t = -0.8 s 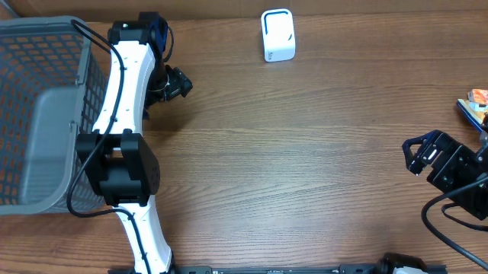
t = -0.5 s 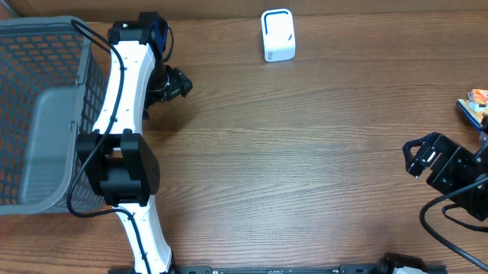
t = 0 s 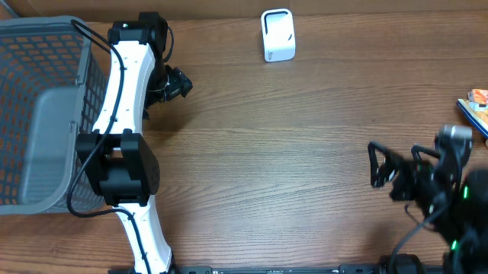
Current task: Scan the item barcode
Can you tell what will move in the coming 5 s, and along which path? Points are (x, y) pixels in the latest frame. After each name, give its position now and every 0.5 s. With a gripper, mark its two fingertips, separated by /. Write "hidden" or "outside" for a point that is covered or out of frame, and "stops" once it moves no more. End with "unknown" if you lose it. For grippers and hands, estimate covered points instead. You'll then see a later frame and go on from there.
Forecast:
robot's right gripper: (370, 145)/(411, 148) (358, 157)/(395, 151) (361, 153)/(399, 147) (361, 155)/(398, 152) (360, 155)/(399, 152) (359, 155)/(399, 152) (359, 156)/(400, 151) stops

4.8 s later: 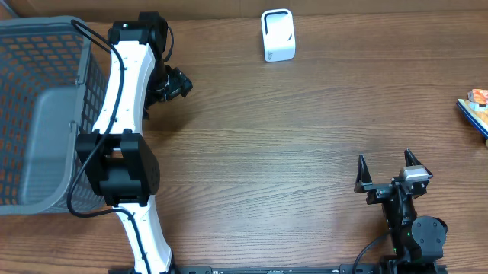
robot's left gripper: (151, 118)/(182, 98) (151, 94)/(187, 72) (147, 98)/(190, 81) (150, 131)/(193, 134) (155, 158)/(195, 164) (144, 160)/(185, 162) (137, 164)/(177, 160) stops

